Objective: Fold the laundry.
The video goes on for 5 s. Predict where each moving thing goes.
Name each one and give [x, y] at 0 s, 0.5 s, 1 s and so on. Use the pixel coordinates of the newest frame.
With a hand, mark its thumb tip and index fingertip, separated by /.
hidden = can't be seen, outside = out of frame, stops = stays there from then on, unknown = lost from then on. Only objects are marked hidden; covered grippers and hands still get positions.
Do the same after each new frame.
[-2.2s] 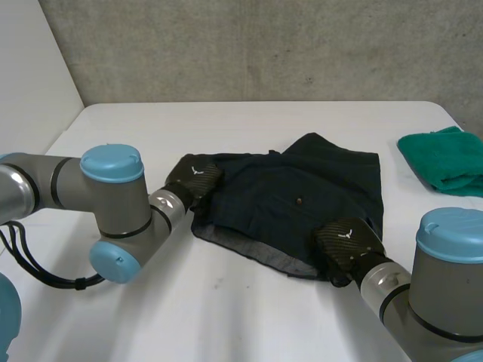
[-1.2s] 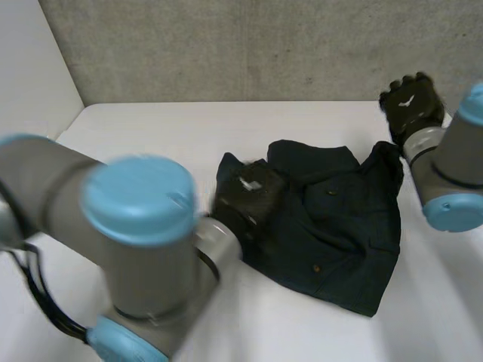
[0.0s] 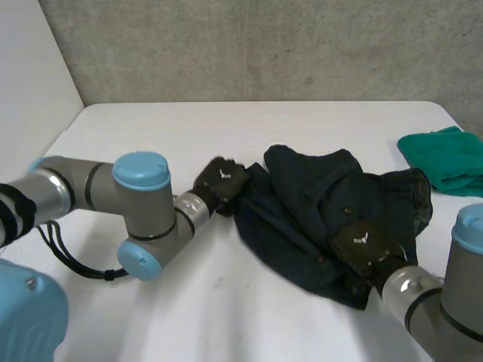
dark navy shorts: [332, 222] [296, 106] [271, 164] [268, 216] [268, 219] [272, 212] [279, 196] [277, 157] [273, 111] [269, 66] [265, 97]
left robot hand: [230, 211]/[248, 183] [151, 29]/[168, 9] outside [207, 161]/[225, 94] [194, 215]/[212, 167] [191, 229]/[210, 192] [199, 212]/[217, 173] outside outside outside outside
right robot hand: [355, 289]/[334, 255] [404, 64]/[379, 23] [375, 106]/[349, 58] [349, 174]/[328, 118] [340, 271]/[310, 205] [311, 327]/[284, 264] [313, 276]/[292, 240] outside outside outside outside

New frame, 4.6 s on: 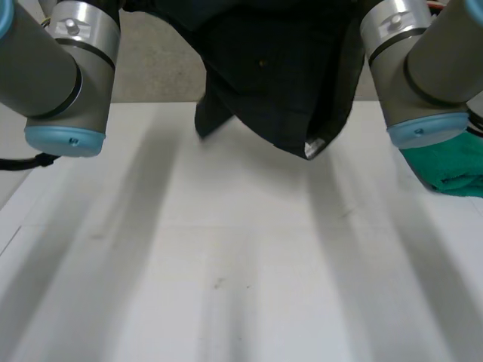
dark navy shorts: [268, 57] [264, 107] [260, 158] [257, 199] [252, 198] [245, 190] [241, 194] [239, 202] [244, 129] [248, 116] [251, 222]
left robot hand: outside outside outside [173, 279]/[192, 216] [177, 251]/[194, 211] [164, 220]/[174, 187] [160, 191]/[169, 161] [160, 162]/[169, 136] [160, 145]/[169, 121] [166, 200]/[177, 157] [159, 288]/[176, 251]
right robot hand: outside outside outside [345, 271]/[325, 209] [328, 256]/[310, 209] [332, 221]/[317, 188] [334, 199]/[318, 171] [333, 181]/[315, 157] [332, 170]/[313, 149] [323, 170]/[306, 145] [356, 263]/[331, 235]

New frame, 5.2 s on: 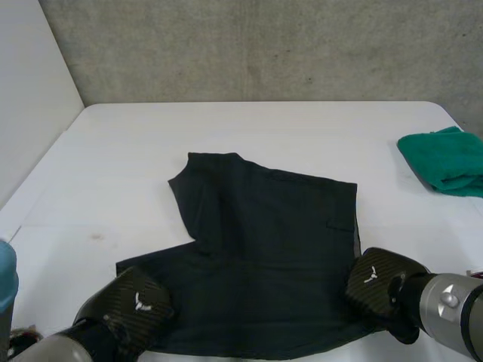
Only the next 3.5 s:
dark navy shorts: [254, 263] [254, 255] [254, 253] [254, 253] [253, 253] [252, 253] stops
left robot hand: [155, 347]/[175, 313] [189, 218]/[204, 179] [202, 200]/[218, 178] [201, 201]/[220, 176] [198, 201]/[218, 170] [193, 202]/[206, 186] [160, 224]/[180, 190] [140, 238]/[165, 193]
right robot hand: [377, 326]/[348, 296] [365, 315]/[336, 287] [362, 314]/[334, 286] stops

